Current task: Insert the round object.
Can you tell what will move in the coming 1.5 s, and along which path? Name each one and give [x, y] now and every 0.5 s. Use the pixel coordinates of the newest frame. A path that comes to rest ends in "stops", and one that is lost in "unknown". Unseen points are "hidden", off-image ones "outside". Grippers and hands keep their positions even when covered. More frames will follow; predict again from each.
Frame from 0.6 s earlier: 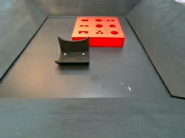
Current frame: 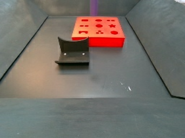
purple round peg: [94, 7] [96, 11] [100, 13] [102, 14]

